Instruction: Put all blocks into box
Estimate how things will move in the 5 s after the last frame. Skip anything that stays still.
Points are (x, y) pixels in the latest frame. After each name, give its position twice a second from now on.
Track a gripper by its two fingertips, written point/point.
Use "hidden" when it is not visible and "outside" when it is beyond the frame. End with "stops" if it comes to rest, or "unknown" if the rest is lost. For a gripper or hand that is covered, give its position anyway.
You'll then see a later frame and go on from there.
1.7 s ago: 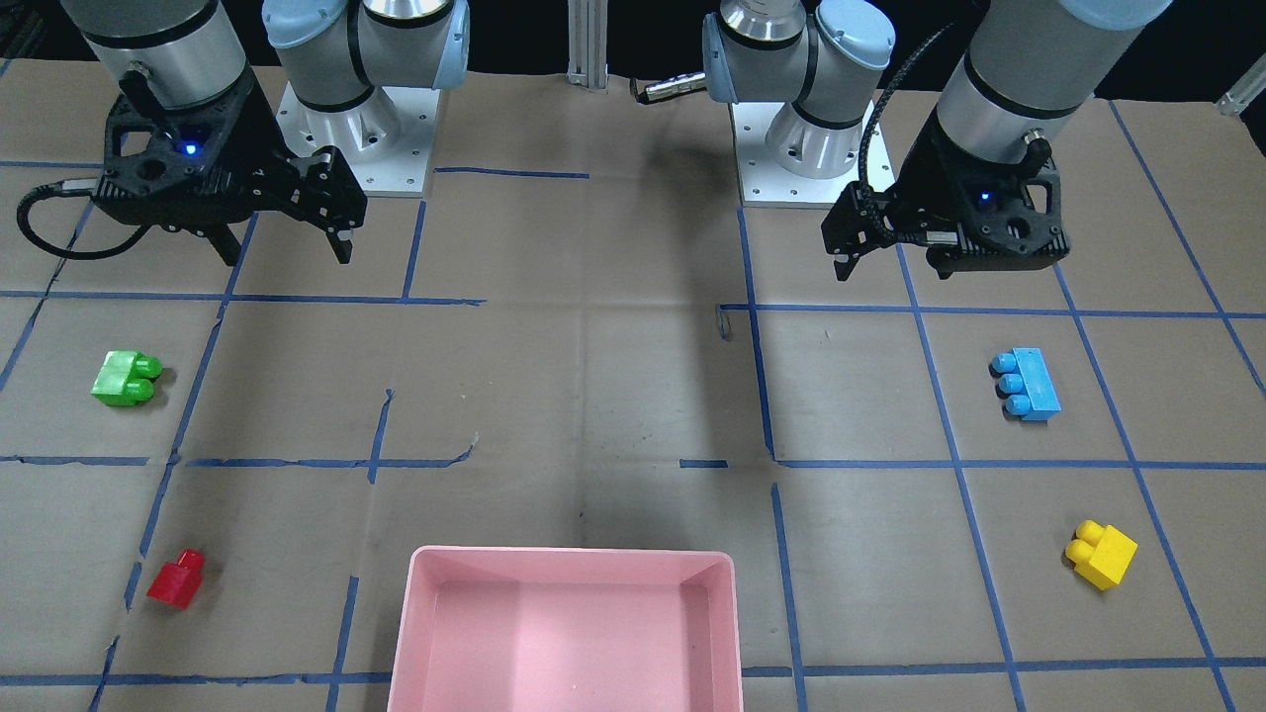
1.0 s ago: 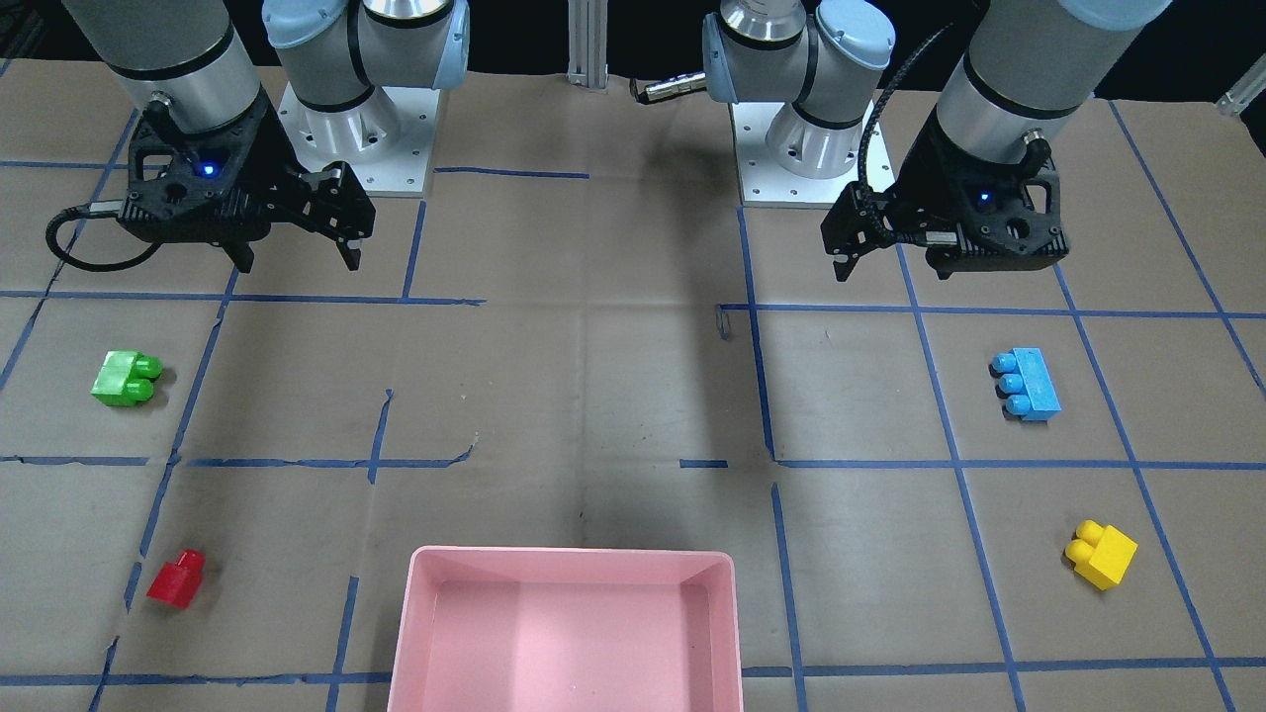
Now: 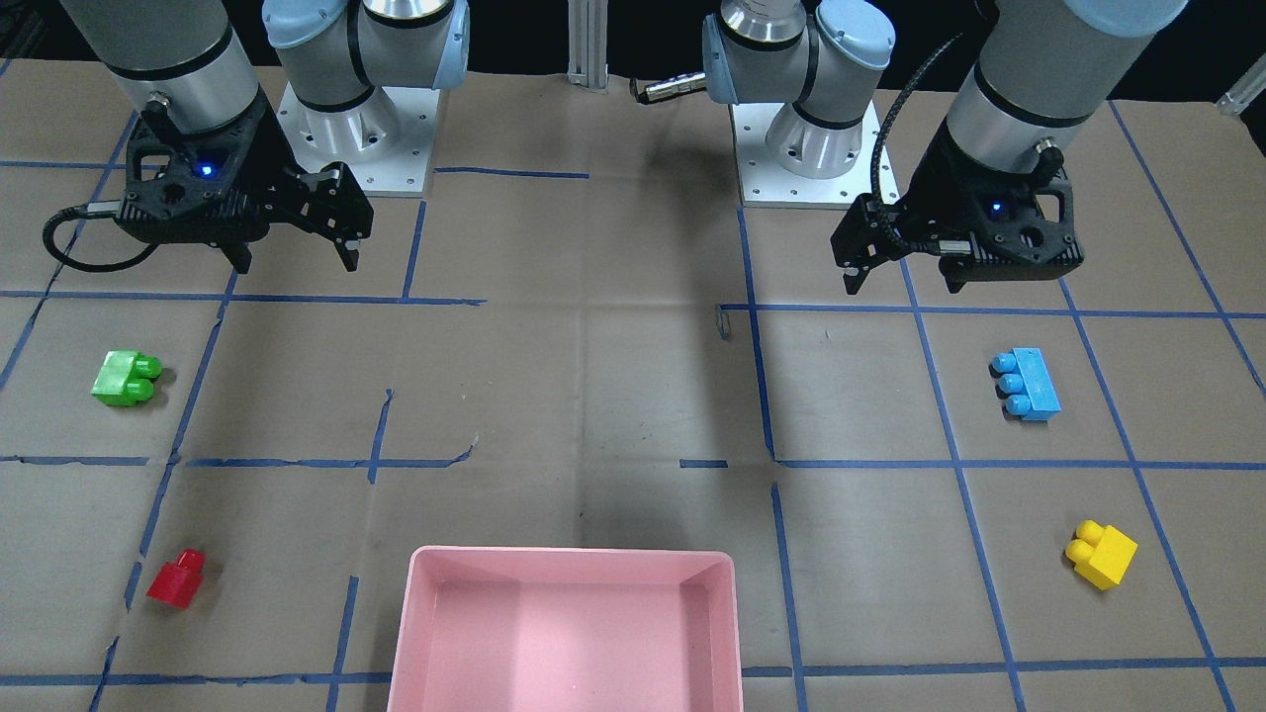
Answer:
robot's left gripper: (970, 295)/(877, 296) (1128, 301)/(1047, 308) (1187, 300)/(1115, 303) (1133, 336)/(1069, 337) (1089, 385)/(1026, 384) (1085, 411)/(1020, 405) (1080, 416)/(1018, 409) (1073, 414)/(1012, 406) (1056, 408)/(997, 400) (1045, 406)/(1000, 401) (1035, 406)/(1023, 404)
robot's right gripper: (352, 267)/(254, 269) (333, 272)/(234, 273) (207, 278)/(102, 278) (88, 277)/outside (47, 290)/outside outside (75, 384)/outside (121, 377)/(42, 378) (136, 372)/(61, 374) (138, 377)/(63, 378) (152, 377)/(79, 379)

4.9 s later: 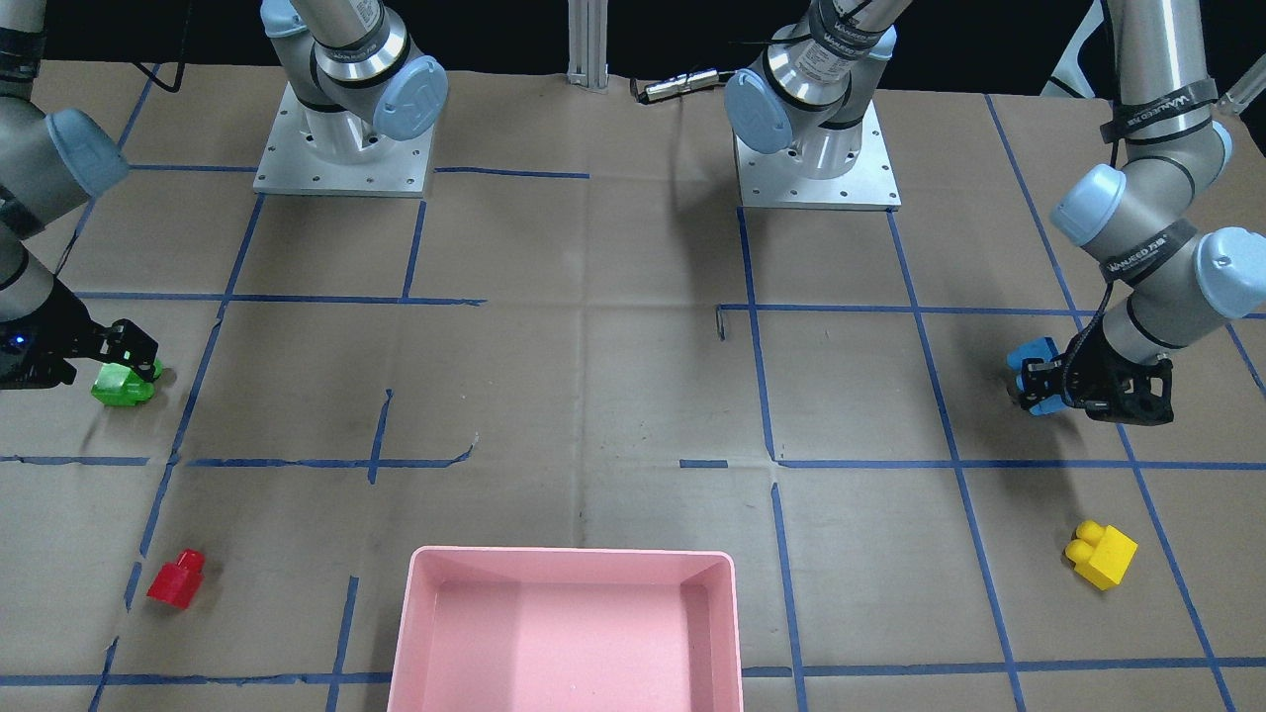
green block: (127, 378) (125, 380) (110, 387) (61, 404) (13, 420) (49, 474) (91, 531) (208, 582) (384, 629) (514, 665) (531, 684)
blue block: (1036, 376) (1052, 373) (1054, 391) (1025, 454) (997, 516) hidden hidden hidden (663, 708) stops
robot's left gripper: (1038, 406)/(1015, 403) (1041, 403)/(1035, 402) (1082, 401)/(1076, 401) (1106, 454)/(1098, 454) (946, 582)/(937, 582) (720, 661)/(711, 661) (654, 710)/(620, 710) outside (881, 655)/(777, 667) (1107, 581)/(1011, 584) (1232, 537)/(1141, 509)
robot's right gripper: (149, 377)/(76, 379) (162, 378)/(92, 380) (157, 378)/(108, 380) (132, 384)/(83, 386) (30, 432)/outside (8, 504)/outside (99, 532)/(18, 555) (289, 548)/(219, 571) (480, 616)/(415, 640) (569, 645)/(491, 674) (560, 640)/(462, 677)

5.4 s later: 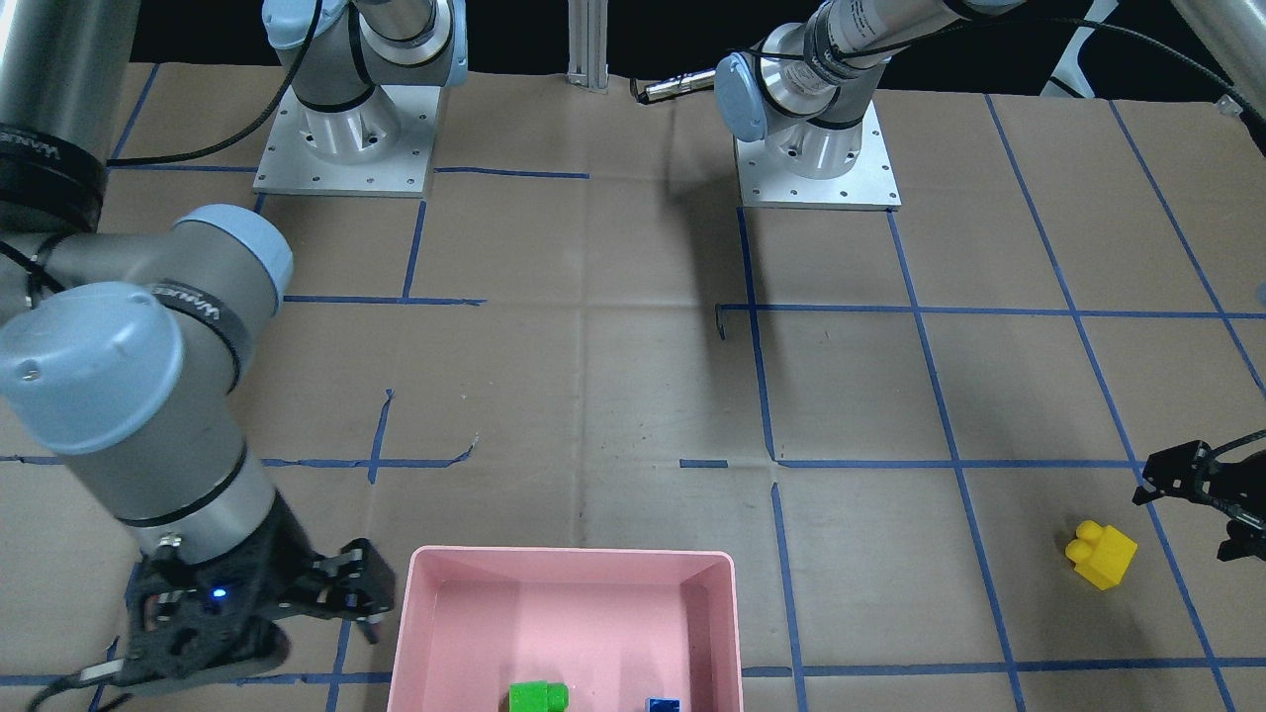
red block: hidden hidden hidden (176, 579) (176, 579) (177, 580) (179, 582) (178, 577) (168, 548) (159, 518) (220, 506)
yellow block: (1100, 554) (1100, 554) (1100, 554) (1100, 555) (1101, 558) (1110, 571) (1124, 589) (1091, 612) (895, 649) (698, 686) (601, 700)
robot's left gripper: (1217, 549)/(1138, 499) (1178, 574)/(1110, 524) (1143, 582)/(1078, 535) (1124, 572)/(1065, 530) (1119, 568)/(1078, 538) (1176, 568)/(1125, 541) (1189, 579)/(1129, 560) (1013, 625)/(950, 620) (768, 654)/(707, 656) (672, 671)/(611, 671) (692, 663)/(598, 669)
robot's right gripper: (386, 636)/(278, 662) (233, 608)/(131, 618) (218, 574)/(132, 574) (225, 565)/(145, 564) (226, 572)/(146, 570) (226, 574)/(148, 573) (217, 575)/(157, 575) (201, 576)/(171, 576) (180, 577)/(147, 577) (162, 530)/(126, 530) (246, 471)/(205, 473)

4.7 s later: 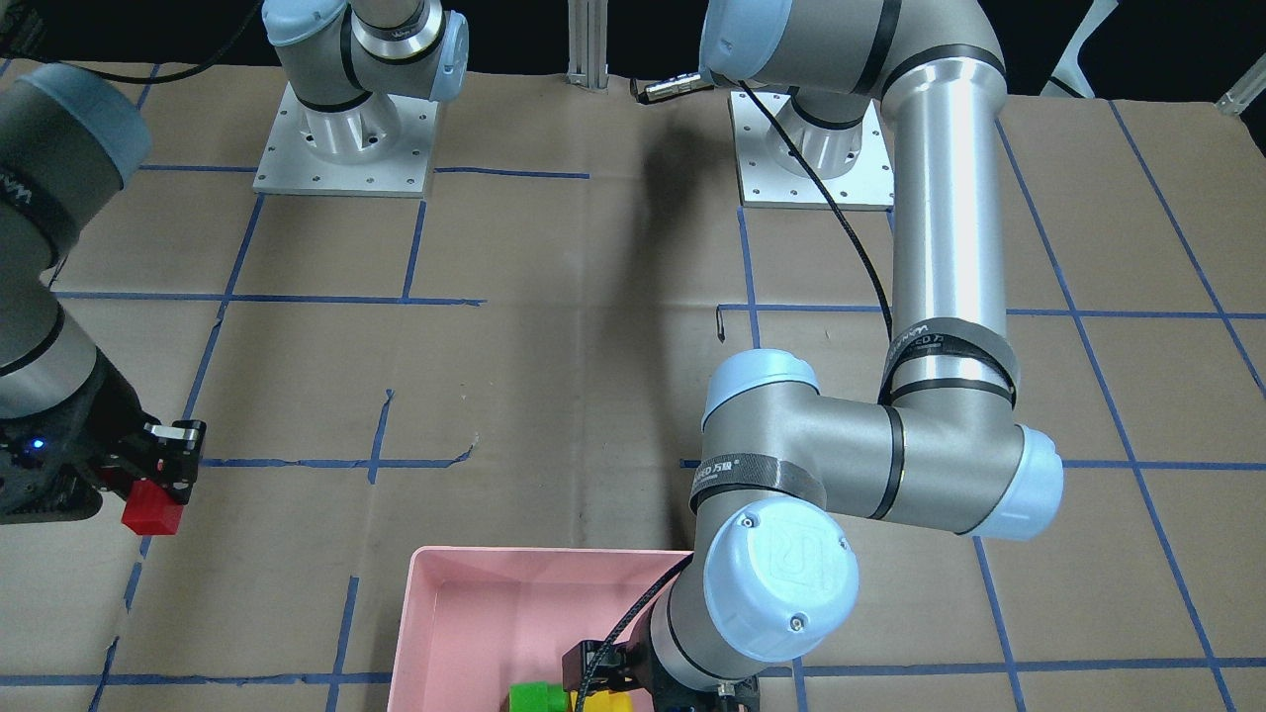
red block: (154, 504) (281, 508) (407, 512) hidden hidden hidden (564, 591) stops
robot's left gripper: (676, 678)/(592, 681) (744, 633)/(647, 639) (867, 507)/(771, 503) (925, 336)/(832, 333) (926, 287)/(834, 285) stops
robot's right gripper: (191, 497)/(152, 499) (309, 462)/(269, 463) (431, 500)/(392, 502) (547, 607)/(509, 611) (588, 646)/(539, 654) (593, 639)/(494, 661) (510, 554)/(399, 568) (417, 318)/(299, 318) (369, 233)/(265, 223) (363, 235)/(267, 224) (399, 227)/(308, 218)

